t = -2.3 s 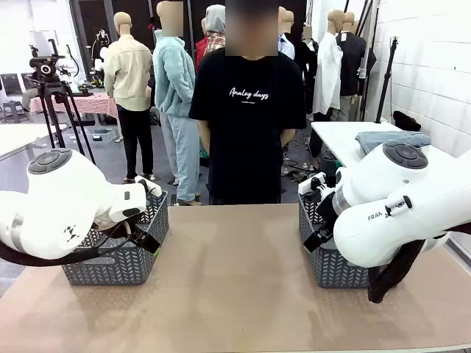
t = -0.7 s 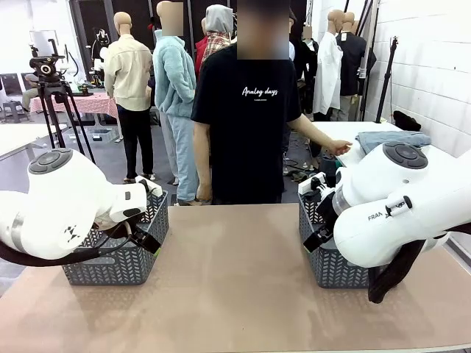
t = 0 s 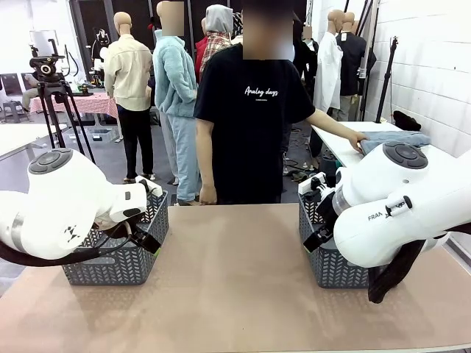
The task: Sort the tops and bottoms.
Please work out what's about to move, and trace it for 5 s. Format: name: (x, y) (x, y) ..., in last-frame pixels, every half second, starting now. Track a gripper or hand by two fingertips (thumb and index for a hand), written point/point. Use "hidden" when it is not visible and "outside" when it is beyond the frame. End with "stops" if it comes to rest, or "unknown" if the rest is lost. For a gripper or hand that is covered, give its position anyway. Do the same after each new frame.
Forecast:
translucent plastic basket: (394, 149) (371, 143) (328, 144) (260, 163) (223, 175) (218, 191) (223, 213) (226, 222) (217, 162) (236, 111) (309, 127)
light blue denim garment: (393, 143) (368, 134) (327, 133) (262, 148) (230, 161) (224, 189) (222, 230) (220, 254) stops
hand on the left: (215, 203)/(209, 207) (248, 197)/(243, 204) (274, 170)/(278, 186) (229, 150)/(233, 171) (188, 143)/(185, 160) (198, 150)/(193, 162) (222, 170)/(217, 179) (233, 175)/(228, 183) (198, 124)/(194, 131) (198, 91)/(201, 100) (253, 118)/(264, 129)
hand on the right: (368, 138)/(361, 152) (349, 128)/(342, 140) (329, 126)/(325, 137) (292, 146)/(291, 167) (251, 142)/(255, 167) (240, 151)/(243, 174) (246, 185)/(245, 204) (260, 203)/(254, 219) (273, 172)/(271, 192) (291, 137)/(290, 156) (328, 128)/(324, 139)
robot's left gripper: (155, 252)/(132, 238) (155, 252)/(132, 238) (155, 252)/(132, 238) (155, 244)/(132, 230) (126, 206)/(100, 194) (93, 192)/(67, 182) stops
robot's right gripper: (330, 233)/(307, 249) (330, 233)/(307, 249) (330, 233)/(307, 249) (337, 212)/(313, 228) (357, 188)/(331, 200) (367, 193)/(345, 203) stops

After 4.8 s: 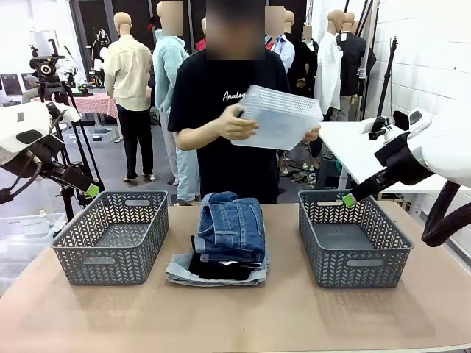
translucent plastic basket: (277, 118) (357, 140) (376, 150) stops
hand on the left: (245, 109)/(258, 124) (266, 131)/(274, 137) (279, 144)/(286, 149) (283, 148)/(290, 154) (280, 154)/(286, 160) (251, 176)/(251, 184) (220, 197)/(216, 205) (220, 198)/(216, 206) (220, 197)/(216, 206) (215, 197)/(211, 205) (212, 198)/(208, 206)
hand on the right: (316, 128)/(305, 138) (347, 127)/(352, 139) (354, 138)/(352, 156) (336, 158)/(337, 171) (311, 187)/(320, 193) (306, 192)/(311, 200) (300, 195)/(302, 203) (301, 196)/(304, 204) (302, 196)/(304, 204) (298, 197)/(300, 204) (295, 199)/(298, 204)

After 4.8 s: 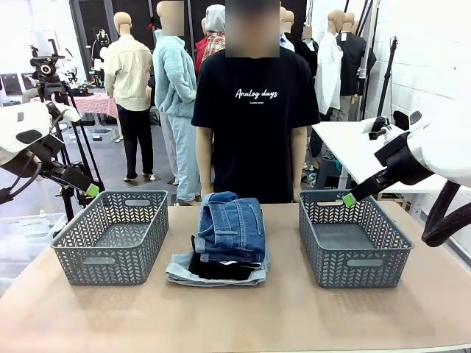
robot's left gripper: (93, 192)/(67, 182) (138, 186)/(112, 175) (186, 201)/(156, 195) (188, 205)/(157, 199) (221, 209)/(187, 204) (229, 217)/(197, 215) (232, 214)/(201, 213) (239, 217)/(208, 218) (243, 216)/(212, 218) (239, 216)/(208, 217) (239, 214)/(209, 216)

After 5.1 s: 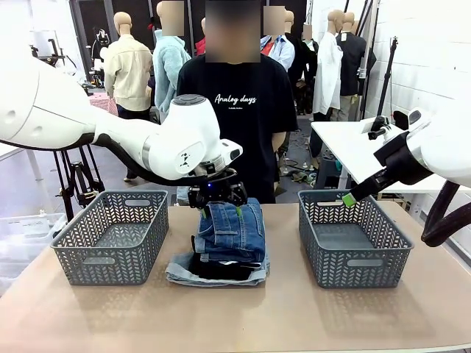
dark blue denim shorts: (230, 228) (230, 228) (230, 228) (230, 229) (230, 229) (230, 229) (225, 220) (209, 196) (210, 177) (217, 178) (219, 179)
robot's left gripper: (238, 214)/(208, 215) (233, 217)/(204, 219) (236, 216)/(207, 218) (232, 220)/(215, 221) (227, 218)/(223, 218) (226, 216)/(223, 216) (228, 186)/(225, 186) (222, 151)/(219, 151) (221, 125)/(217, 125) stops

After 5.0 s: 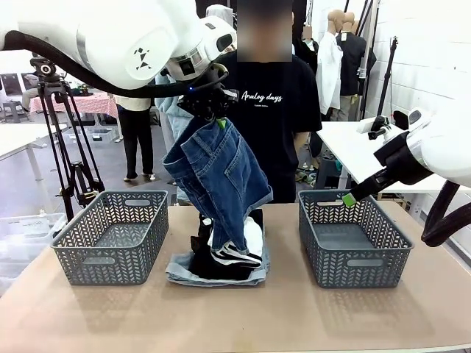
dark blue denim shorts: (219, 179) (219, 179) (219, 179) (219, 179) (219, 179) (219, 179) (219, 179) (219, 179) (220, 178) (245, 157) (281, 127)
hand on the right: outside outside outside (303, 186)/(308, 192) (344, 148)/(349, 158) (345, 146)/(351, 162) (339, 147)/(346, 166) (338, 145)/(345, 164) stops
robot's left gripper: (222, 124)/(218, 124) (222, 124)/(218, 124) (222, 124)/(218, 124) (222, 124)/(218, 124) (222, 124)/(218, 124) (222, 124)/(218, 124) (222, 124)/(218, 124) (222, 124)/(218, 124) (222, 124)/(218, 124) (241, 106)/(237, 107) (297, 55)/(293, 56)
robot's right gripper: (368, 191)/(346, 201) (368, 191)/(346, 201) (368, 191)/(346, 201) (368, 191)/(346, 201) (368, 191)/(346, 201) (368, 191)/(346, 201) (368, 191)/(346, 201) (373, 188)/(350, 198) (435, 183)/(410, 189) (437, 188)/(412, 194) (440, 185)/(415, 190)

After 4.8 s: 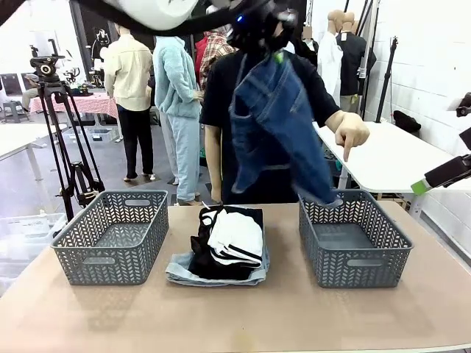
dark blue denim shorts: (280, 126) (283, 128) (328, 130) (358, 142) (333, 181) (334, 195) (343, 202) (350, 214) (353, 224) (353, 227) (350, 228)
hand on the right: (339, 143)/(346, 162) (342, 144)/(348, 162) outside (301, 186)/(309, 193) outside outside outside outside outside outside outside
robot's left gripper: (277, 60)/(273, 61) (292, 56)/(288, 57) (329, 52)/(325, 53) (365, 64)/(361, 65) (334, 128)/(330, 128) (347, 142)/(343, 143) (355, 148)/(352, 149) (356, 175)/(352, 176) (357, 212)/(354, 212) (350, 207)/(347, 207) (355, 196)/(339, 198)

